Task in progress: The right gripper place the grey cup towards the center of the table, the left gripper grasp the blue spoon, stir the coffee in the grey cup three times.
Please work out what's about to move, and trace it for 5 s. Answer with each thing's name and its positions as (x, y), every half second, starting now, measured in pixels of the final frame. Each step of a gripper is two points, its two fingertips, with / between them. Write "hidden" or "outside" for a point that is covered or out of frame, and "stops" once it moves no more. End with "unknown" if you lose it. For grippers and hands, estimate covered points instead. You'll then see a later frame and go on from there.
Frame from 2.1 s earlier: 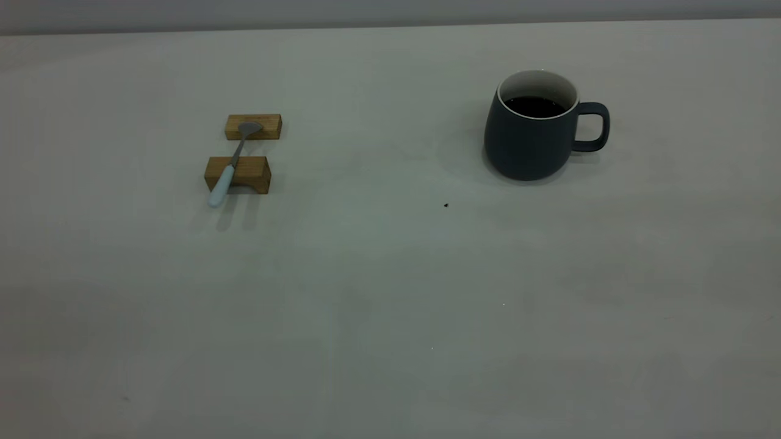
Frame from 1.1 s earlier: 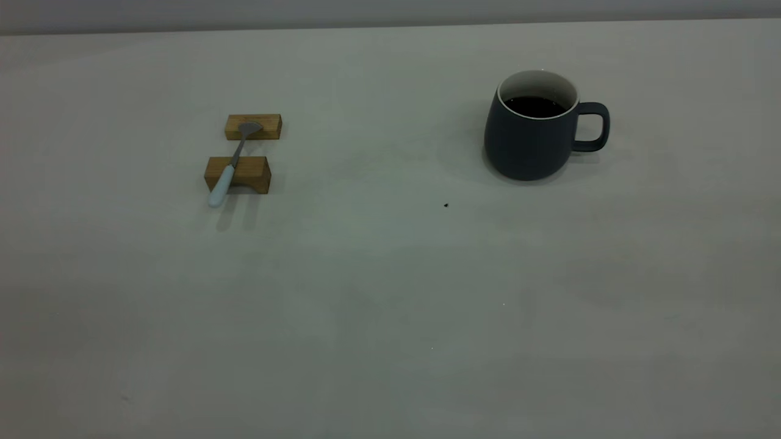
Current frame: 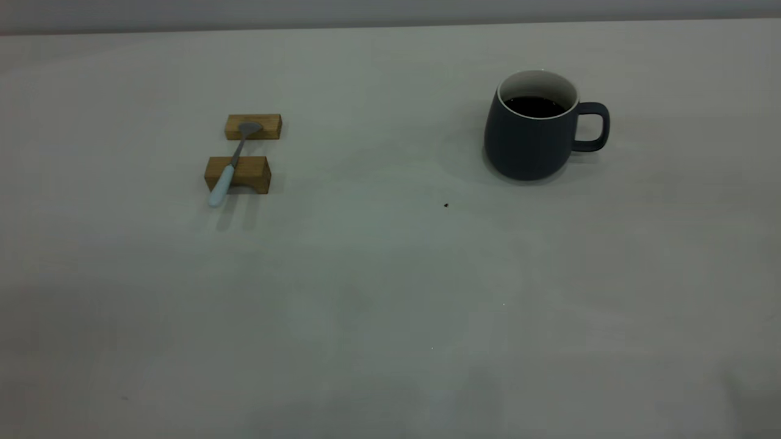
grey cup of coffee: (539, 126) (539, 126) (539, 126) (540, 126) (532, 123) (477, 124) (417, 133) (401, 138) stops
robot's right gripper: outside outside (648, 66)/(679, 36) (624, 139)/(621, 98) (591, 148)/(590, 109) (516, 150)/(516, 111) (450, 166)/(449, 125) (463, 117)/(472, 83) (490, 24)/(519, 41) outside outside

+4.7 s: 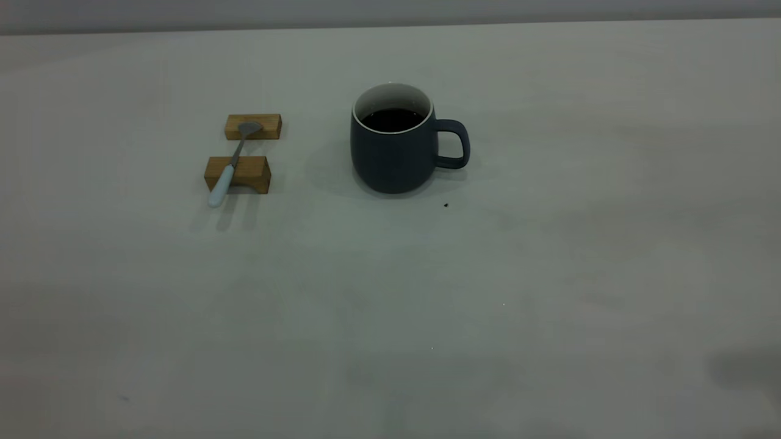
robot's left gripper: outside outside outside outside outside outside outside (121, 146)/(181, 138) (178, 165)/(232, 158) (188, 189)/(240, 184) (204, 211)/(254, 207)

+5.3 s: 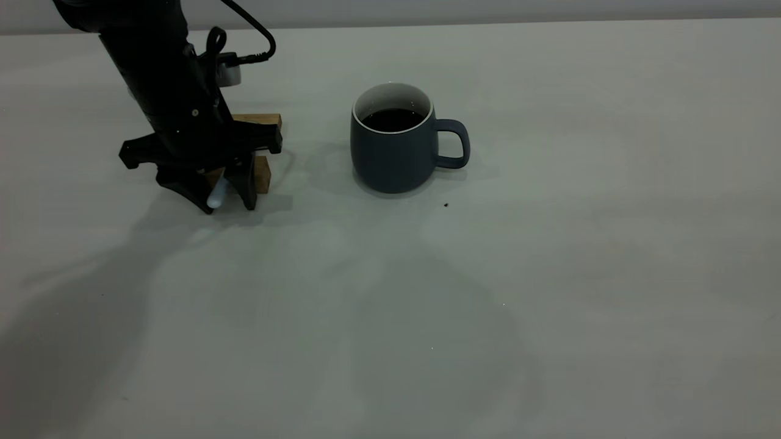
blue-handled spoon: (233, 165) (227, 158) (222, 23) hidden (351, 2) (390, 22) (403, 64) (403, 84) (399, 94) (403, 108) (397, 94)
robot's left gripper: (211, 206)/(254, 202) (225, 201)/(236, 200) (233, 70)/(245, 67) outside outside outside (452, 9)/(448, 3) (431, 38)/(428, 32) (448, 65)/(445, 59) (433, 81)/(432, 75) (454, 65)/(451, 59)

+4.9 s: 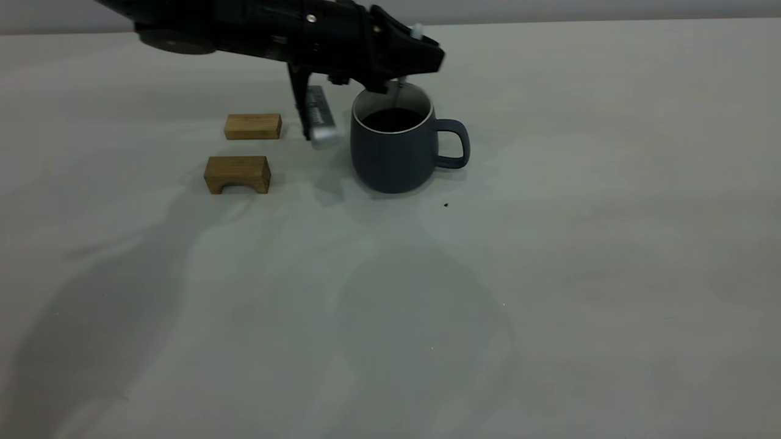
blue-handled spoon: (400, 93) (386, 96) (413, 99) (404, 116) (392, 110) (410, 115) (415, 115) stops
robot's left gripper: (441, 60)/(438, 55) (437, 74)/(436, 68) (454, 63)/(450, 57) (436, 95)/(435, 87) (428, 88)/(427, 80) (430, 100)/(428, 74) (405, 30)/outside outside outside outside outside

